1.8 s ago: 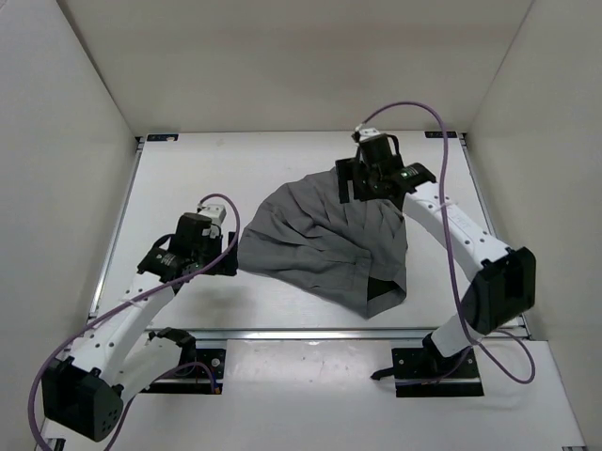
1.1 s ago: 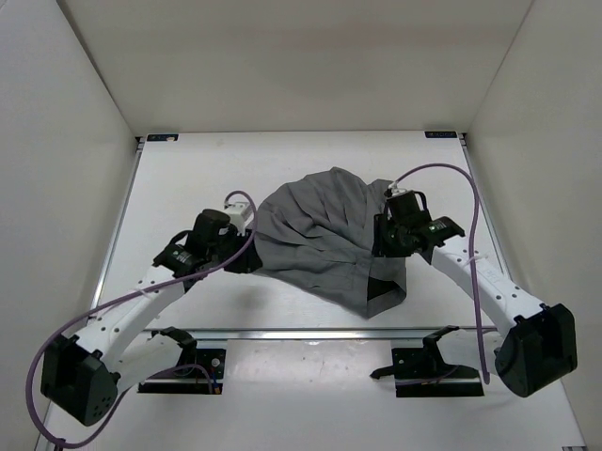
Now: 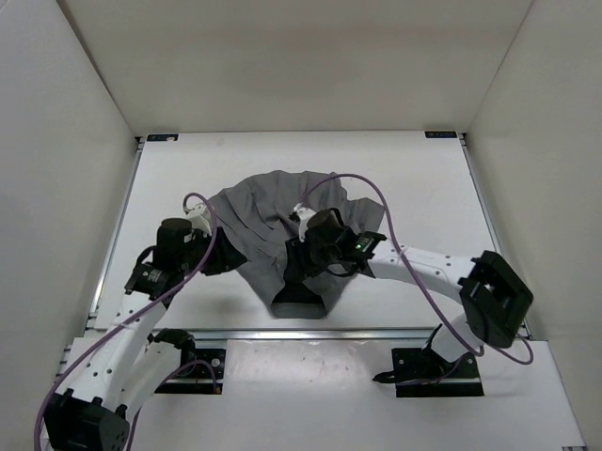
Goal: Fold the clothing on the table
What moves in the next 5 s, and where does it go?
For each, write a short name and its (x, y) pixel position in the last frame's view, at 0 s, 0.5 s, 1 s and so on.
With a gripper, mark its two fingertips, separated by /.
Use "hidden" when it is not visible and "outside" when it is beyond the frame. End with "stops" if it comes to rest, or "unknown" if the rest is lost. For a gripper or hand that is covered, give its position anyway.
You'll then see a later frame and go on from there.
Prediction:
grey pleated skirt: (292, 234) (292, 234) (292, 234) (292, 234) (292, 234) (296, 234) (299, 234) (298, 235) (297, 235) (298, 235) (311, 201)
robot's left gripper: (237, 258)/(249, 255) (260, 281)/(275, 274) (268, 270)/(284, 258) (286, 260)/(292, 256) (276, 269)/(292, 258) (296, 265)/(310, 259) (304, 264)/(304, 264) (294, 272)/(294, 272) (289, 276)/(289, 276) (287, 276)/(287, 276) (245, 146)/(245, 146)
robot's right gripper: (288, 275)/(297, 271) (324, 280)/(337, 277) (325, 280)/(339, 278) (334, 277)/(347, 275) (335, 274)/(349, 272) (339, 273)/(353, 271) (346, 275)/(358, 274) (334, 286)/(348, 286) (332, 297)/(343, 297) (335, 296)/(335, 296) (383, 176)/(383, 176)

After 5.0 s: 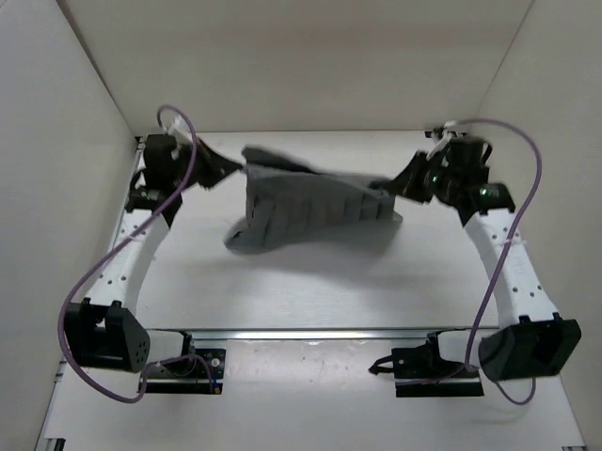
grey pleated skirt: (310, 201) (327, 192) (321, 178) (315, 164) (309, 150) (303, 191) (298, 233) stops
robot's left gripper: (244, 160)/(244, 160) (250, 178)/(250, 178) (233, 188)/(233, 188) (225, 161)/(225, 161) (233, 119)/(233, 119) (237, 220)/(242, 217) (228, 268)/(247, 254) (234, 298)/(252, 286) (242, 298)/(247, 295) (236, 293)/(236, 293) (228, 301)/(248, 291)
robot's right gripper: (382, 189)/(382, 189) (373, 173)/(373, 173) (381, 198)/(381, 198) (389, 183)/(389, 183) (352, 120)/(352, 120) (354, 205)/(355, 205) (356, 250)/(371, 255) (352, 275)/(367, 280) (358, 279)/(358, 279) (362, 282)/(362, 282) (363, 283)/(363, 283)

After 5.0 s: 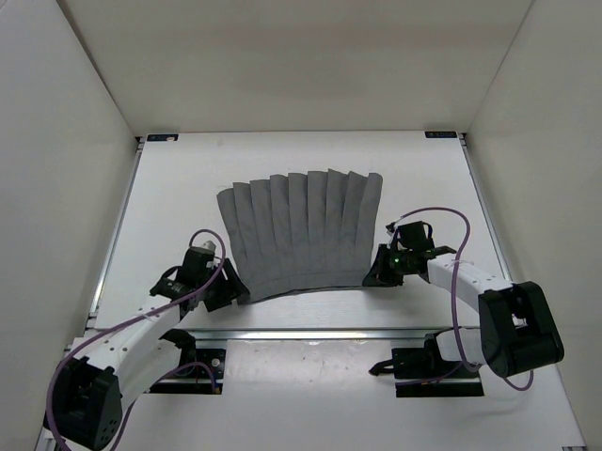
grey pleated skirt: (300, 235) (301, 234) (301, 234) (308, 237) (314, 240) (321, 243) (324, 243) (325, 243) (325, 243) (321, 235) (305, 233)
robot's left gripper: (230, 301)/(249, 291) (246, 300)/(255, 294) (246, 294)/(246, 294) (245, 276)/(245, 276) (248, 265)/(248, 265) (254, 221)/(266, 213) (236, 230)/(252, 219) (238, 265)/(255, 255) (248, 259)/(248, 259) (276, 261)/(276, 261) (275, 259)/(275, 259)
robot's right gripper: (363, 283)/(363, 283) (362, 283)/(362, 283) (362, 284)/(362, 284) (375, 274)/(375, 274) (386, 277)/(386, 277) (387, 236)/(392, 240) (393, 224)/(407, 234) (390, 273)/(404, 284) (388, 280)/(388, 280) (407, 216)/(407, 216) (293, 231)/(293, 231)

